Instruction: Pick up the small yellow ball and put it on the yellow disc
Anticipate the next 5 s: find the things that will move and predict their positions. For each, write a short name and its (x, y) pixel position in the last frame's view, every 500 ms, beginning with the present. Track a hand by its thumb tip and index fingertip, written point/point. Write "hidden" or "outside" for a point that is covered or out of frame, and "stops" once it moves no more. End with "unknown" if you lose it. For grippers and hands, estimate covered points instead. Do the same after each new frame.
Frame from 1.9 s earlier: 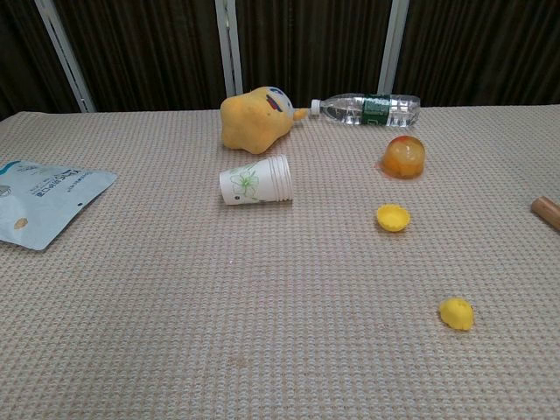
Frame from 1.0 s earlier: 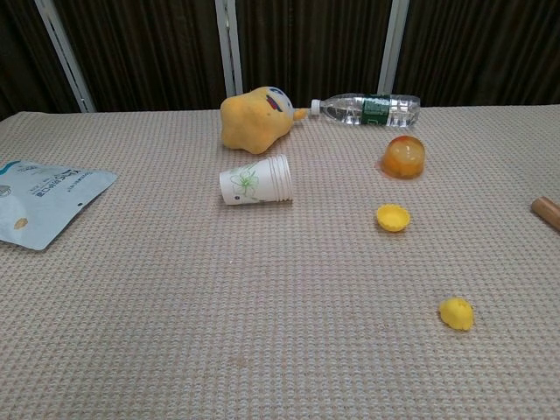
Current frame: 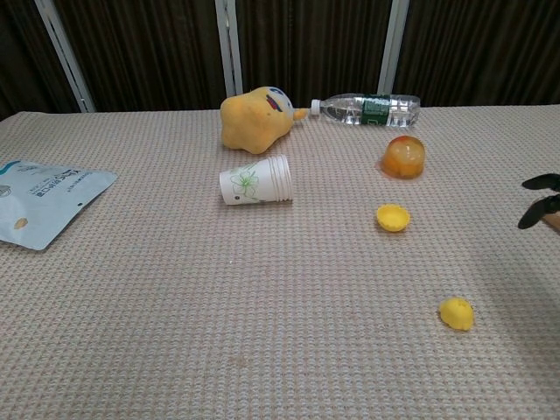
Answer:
small yellow ball: (456, 313) (456, 313) (456, 313) (456, 313) (456, 313) (457, 314) (459, 316) (460, 316) (468, 295) (463, 253) (443, 230)
right hand: (558, 315)/(520, 228) (498, 334)/(458, 259) (466, 331)/(438, 266) (456, 339)/(430, 278) (458, 343)/(439, 293) (461, 342)/(444, 298) (462, 339)/(448, 299) (463, 337)/(451, 300) (472, 316)/(458, 280) (467, 274)/(453, 239) (447, 249)/(435, 217)

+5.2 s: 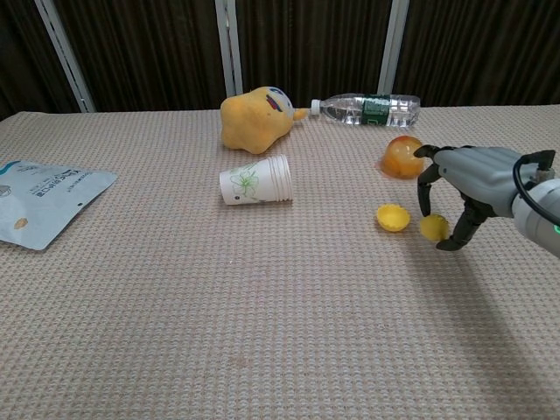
small yellow ball: (434, 228) (420, 223) (409, 216) (400, 216) (398, 217) (393, 217) (386, 216) (383, 213) stops
yellow disc: (393, 218) (393, 218) (393, 218) (393, 218) (394, 219) (391, 219) (386, 217) (383, 214) stops
right hand: (437, 246)/(426, 214) (423, 240)/(412, 211) (413, 233)/(402, 205) (405, 232)/(393, 205) (403, 233)/(391, 205) (399, 233)/(386, 206) (391, 233)/(379, 206) (388, 231)/(374, 202) (385, 228)/(369, 198) (407, 228)/(366, 153) outside

